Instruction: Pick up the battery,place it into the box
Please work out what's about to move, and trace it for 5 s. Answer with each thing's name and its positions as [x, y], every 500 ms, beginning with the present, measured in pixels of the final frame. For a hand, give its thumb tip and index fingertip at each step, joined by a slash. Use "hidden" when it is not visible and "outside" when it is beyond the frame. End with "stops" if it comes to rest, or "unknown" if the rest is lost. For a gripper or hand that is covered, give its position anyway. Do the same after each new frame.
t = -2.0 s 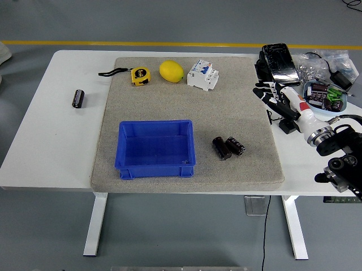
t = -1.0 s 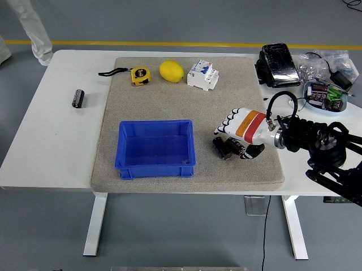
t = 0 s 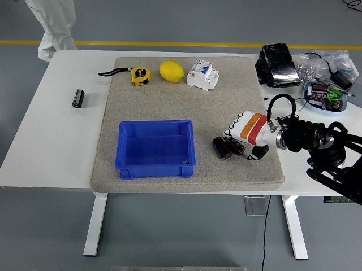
black cylindrical battery: [235, 146] [238, 147] [238, 146] [221, 134] [178, 138] [140, 154] [133, 157] stops
white five-fingered robot hand: [248, 158]/[225, 138] [248, 152]/[228, 138] [247, 150]/[227, 139] [231, 138]/[210, 127] [190, 143]/[167, 131] [174, 149]/[141, 124] [196, 138]/[166, 108] [220, 153]/[197, 123] [226, 165]/[204, 138] [228, 162]/[208, 137] [226, 164]/[213, 143]

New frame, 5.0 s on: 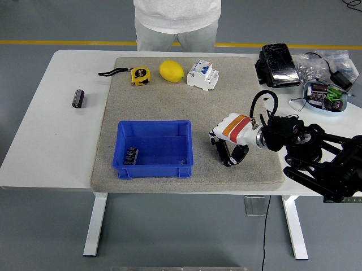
dark brown cylindrical battery: [222, 150] [212, 134] [186, 129] [172, 142] [173, 150] stops
white five-fingered robot hand: [226, 164]/[213, 143] [215, 148]/[202, 126] [190, 144]/[175, 120] [178, 144]/[152, 112] [189, 125]/[169, 82] [214, 102]/[213, 64] [262, 86]/[267, 69] [289, 81]/[293, 76] [290, 81]/[294, 76] [289, 80]/[292, 76] [290, 77]/[294, 73]

